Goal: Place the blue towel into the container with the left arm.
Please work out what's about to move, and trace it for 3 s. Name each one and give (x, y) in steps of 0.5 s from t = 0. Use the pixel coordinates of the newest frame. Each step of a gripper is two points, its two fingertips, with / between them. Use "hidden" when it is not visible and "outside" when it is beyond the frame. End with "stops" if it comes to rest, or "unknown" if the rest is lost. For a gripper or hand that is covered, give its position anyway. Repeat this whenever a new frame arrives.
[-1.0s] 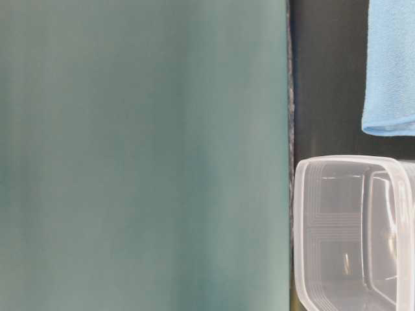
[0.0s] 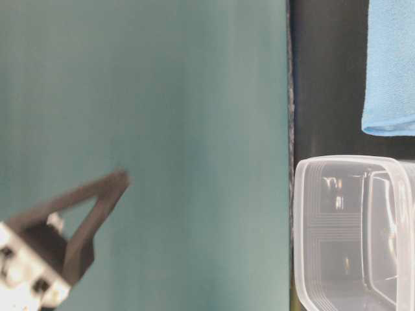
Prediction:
blue towel: (397, 58) (397, 58) (397, 58) (383, 55) (359, 50) (200, 136) (227, 206)
black robot gripper: (128, 179)/(123, 172) (247, 120)/(244, 112) (366, 60)/(365, 51) (387, 35)/(386, 27) (340, 33)/(338, 28) (178, 136)/(176, 132) (204, 212)/(201, 206)

